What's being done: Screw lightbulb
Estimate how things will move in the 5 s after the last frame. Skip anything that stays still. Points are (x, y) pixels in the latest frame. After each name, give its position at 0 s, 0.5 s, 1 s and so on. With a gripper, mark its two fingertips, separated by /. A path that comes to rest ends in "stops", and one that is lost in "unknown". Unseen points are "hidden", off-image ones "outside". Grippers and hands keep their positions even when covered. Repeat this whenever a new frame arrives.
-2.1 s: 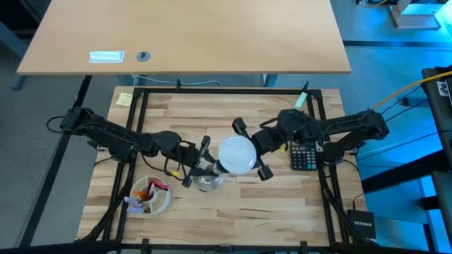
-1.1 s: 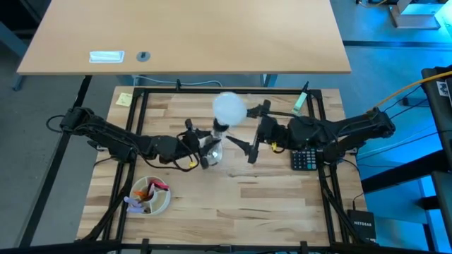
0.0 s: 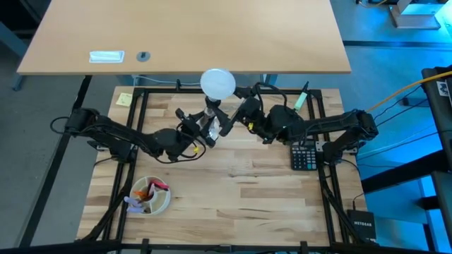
white light bulb: (218, 85) (221, 90) (223, 109) (225, 128) (229, 127) (233, 126) (231, 114) (227, 98) (225, 87) stops
silver lamp base with black socket: (211, 123) (212, 125) (214, 135) (215, 145) (215, 149) (214, 152) (211, 144) (208, 134) (206, 127) stops
robot's left gripper: (210, 109)/(215, 114) (212, 111)/(216, 116) (212, 113)/(217, 118) (221, 135)/(222, 142) (219, 163)/(215, 169) (223, 148)/(222, 155) (219, 129)/(220, 136) (209, 116)/(213, 122) stops
robot's right gripper: (209, 102)/(223, 84) (209, 101)/(220, 87) (211, 99)/(217, 91) (213, 131)/(214, 120) (227, 165)/(221, 155) (218, 151)/(215, 127) (229, 128)/(235, 103) (237, 118)/(247, 96) (216, 116)/(226, 95) (210, 102)/(221, 83) (212, 98)/(221, 82)

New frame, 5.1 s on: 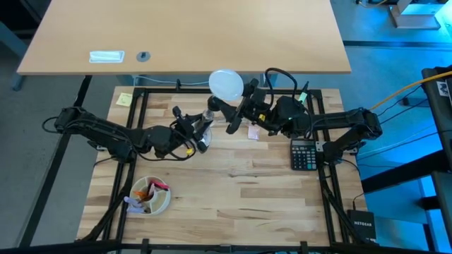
white light bulb: (225, 87) (222, 106) (237, 139) (232, 117) (227, 99) (222, 82) (223, 77) (227, 82) (228, 87) (245, 123) (242, 132)
silver lamp base with black socket: (206, 126) (209, 139) (202, 162) (206, 151) (205, 139) (200, 123) (199, 118) (200, 120) (199, 122) (206, 149) (208, 154)
robot's left gripper: (208, 114)/(212, 119) (214, 127)/(217, 134) (213, 156)/(210, 163) (216, 141)/(215, 148) (212, 128)/(213, 135) (200, 110)/(205, 115) (203, 110)/(208, 114) (203, 110)/(208, 115) (203, 111)/(208, 116) (216, 142)/(216, 150) (218, 150)/(217, 157)
robot's right gripper: (213, 97)/(220, 83) (214, 115)/(215, 105) (229, 154)/(223, 144) (219, 136)/(216, 118) (248, 130)/(249, 112) (233, 115)/(241, 100) (213, 102)/(221, 86) (213, 95)/(223, 79) (215, 91)/(220, 83) (230, 137)/(225, 126) (230, 145)/(224, 134)

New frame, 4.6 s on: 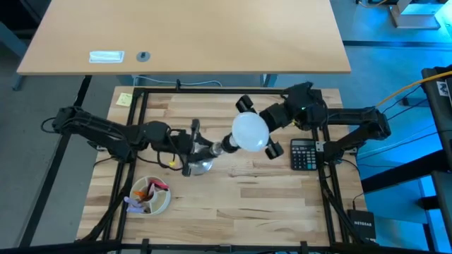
white light bulb: (249, 132) (240, 132) (241, 111) (231, 83) (228, 77) (229, 78) (229, 82) (231, 95) (241, 126) (233, 114) (228, 91)
silver lamp base with black socket: (208, 155) (208, 154) (207, 143) (200, 126) (195, 120) (195, 120) (195, 121) (196, 129) (200, 154) (202, 144) (198, 130)
robot's left gripper: (217, 150)/(216, 158) (218, 147)/(217, 155) (214, 131)/(215, 138) (205, 114)/(208, 120) (199, 109)/(203, 114) (199, 110)/(204, 115) (199, 110)/(204, 115) (205, 118)/(208, 124) (211, 148)/(210, 155) (211, 133)/(211, 140) (204, 119)/(207, 125)
robot's right gripper: (236, 147)/(229, 137) (228, 143)/(221, 128) (235, 141)/(227, 117) (248, 133)/(250, 114) (221, 115)/(228, 99) (213, 97)/(222, 80) (211, 88)/(222, 73) (210, 100)/(213, 91) (228, 147)/(221, 138) (216, 132)/(211, 110) (238, 113)/(242, 94)

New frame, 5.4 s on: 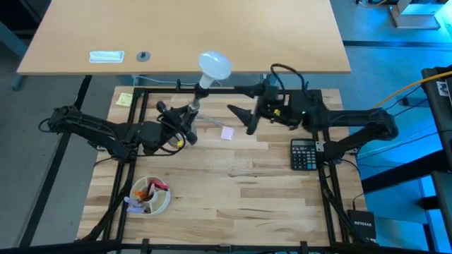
white light bulb: (213, 68) (218, 70) (227, 73) (228, 74) (226, 87) (234, 118) (231, 114) (225, 97) (217, 78) (216, 70) (219, 69)
silver lamp base with black socket: (189, 116) (187, 114) (184, 112) (184, 112) (184, 120) (196, 144) (195, 143) (192, 134) (188, 124) (186, 119) (186, 118)
robot's left gripper: (193, 106)/(198, 111) (189, 102)/(194, 107) (191, 103)/(196, 107) (192, 103)/(197, 107) (193, 109)/(198, 114) (205, 142)/(204, 150) (205, 135)/(205, 143) (199, 124)/(200, 131) (193, 112)/(196, 118) (190, 105)/(195, 110) (191, 105)/(196, 110)
robot's right gripper: (227, 105)/(234, 88) (204, 90)/(214, 76) (205, 79)/(218, 68) (207, 77)/(217, 68) (204, 93)/(206, 85) (219, 143)/(213, 134) (212, 137)/(205, 119) (224, 125)/(222, 100) (224, 114)/(227, 91) (215, 96)/(225, 78) (207, 87)/(218, 71)

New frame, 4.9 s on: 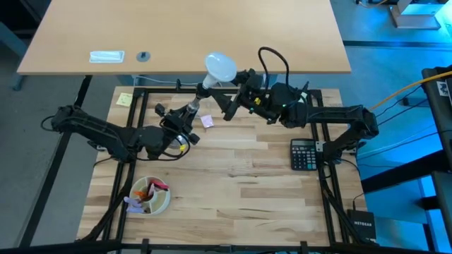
white light bulb: (219, 69) (219, 70) (220, 71) (220, 72) (225, 104) (226, 113) (224, 102) (221, 90) (215, 73) (220, 70) (225, 73)
silver lamp base with black socket: (186, 118) (186, 118) (186, 118) (186, 118) (194, 139) (194, 146) (194, 139) (193, 132) (185, 119) stops
robot's left gripper: (191, 105)/(196, 110) (191, 105)/(196, 110) (191, 105)/(196, 110) (192, 105)/(197, 110) (199, 122)/(202, 129) (204, 146)/(203, 154) (203, 132)/(204, 139) (198, 120)/(201, 127) (189, 107)/(194, 112) (190, 104)/(195, 108) (192, 105)/(197, 110)
robot's right gripper: (208, 88)/(219, 72) (208, 82)/(218, 67) (205, 82)/(213, 70) (207, 80)/(212, 72) (209, 107)/(208, 96) (222, 144)/(215, 133) (212, 127)/(207, 106) (224, 110)/(227, 89) (213, 105)/(218, 87) (212, 87)/(222, 73) (210, 84)/(220, 70)

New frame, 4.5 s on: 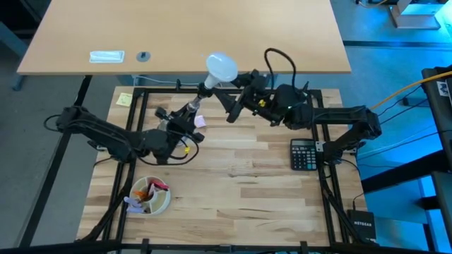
white light bulb: (220, 70) (225, 73) (230, 87) (236, 117) (236, 122) (232, 119) (229, 117) (236, 122) (243, 127) (246, 132) (246, 133)
silver lamp base with black socket: (184, 114) (186, 115) (189, 124) (195, 144) (195, 142) (194, 135) (196, 132) (204, 132) (210, 132) (208, 134) (206, 135)
robot's left gripper: (190, 104)/(195, 108) (192, 105)/(197, 110) (194, 106)/(199, 111) (204, 133)/(206, 141) (206, 140)/(206, 148) (199, 125)/(200, 132) (203, 120)/(205, 126) (207, 120)/(209, 126) (215, 122)/(217, 127) (215, 122)/(218, 132) (209, 122)/(213, 134)
robot's right gripper: (212, 87)/(222, 73) (210, 84)/(220, 70) (211, 82)/(216, 75) (217, 126)/(213, 114) (229, 142)/(221, 131) (221, 133)/(217, 123) (226, 127)/(227, 118) (239, 129)/(241, 121) (242, 134)/(245, 127) (247, 139)/(250, 132) (250, 140)/(252, 133)

